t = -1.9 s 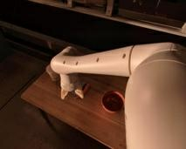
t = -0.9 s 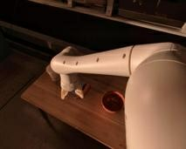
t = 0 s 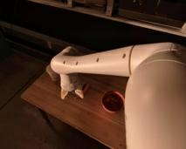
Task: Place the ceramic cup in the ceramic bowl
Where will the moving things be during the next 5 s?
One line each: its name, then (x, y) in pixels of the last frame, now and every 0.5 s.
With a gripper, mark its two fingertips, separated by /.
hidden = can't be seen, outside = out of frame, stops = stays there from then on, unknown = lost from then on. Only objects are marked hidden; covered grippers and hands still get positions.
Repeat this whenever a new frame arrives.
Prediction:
robot's right gripper: (64, 98)/(83, 96) (69, 90)/(86, 91) (72, 82)/(89, 84) (71, 75)/(88, 77) (68, 69)/(85, 69) (66, 66)/(83, 65) (62, 63)/(78, 61) (52, 60)/(69, 57) (50, 64)/(66, 62) (55, 66)/(71, 64) (54, 65)/(69, 62)

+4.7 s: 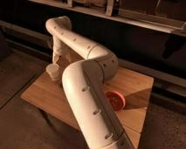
white cup: (53, 72) (53, 72) (53, 72) (53, 72) (54, 74) (55, 71) (60, 60) (68, 53) (83, 68) (93, 81) (106, 91)
robot's right gripper: (55, 64)/(70, 62) (53, 67)/(68, 65) (52, 71)/(67, 69) (53, 72)/(68, 70) (58, 73)/(62, 73) (61, 70)/(62, 70) (65, 58)/(66, 58) (75, 52)/(76, 52) (90, 67)/(91, 67) (100, 81)/(102, 82) (115, 93)/(116, 94)

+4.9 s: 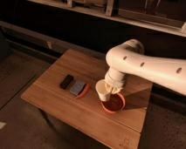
white cup: (103, 90) (115, 96) (118, 94) (118, 91) (116, 93) (113, 94) (109, 95) (108, 96) (110, 98) (112, 100) (114, 100)
robot's right gripper: (112, 91)/(113, 92) (124, 98)/(125, 99) (128, 97)/(130, 98) (123, 89)/(125, 90) (121, 91)/(122, 92) (120, 95)/(121, 96) (114, 94)/(116, 94) (111, 95)/(118, 98) (114, 100)/(121, 104) (111, 98)/(125, 105) (111, 98)/(125, 105)

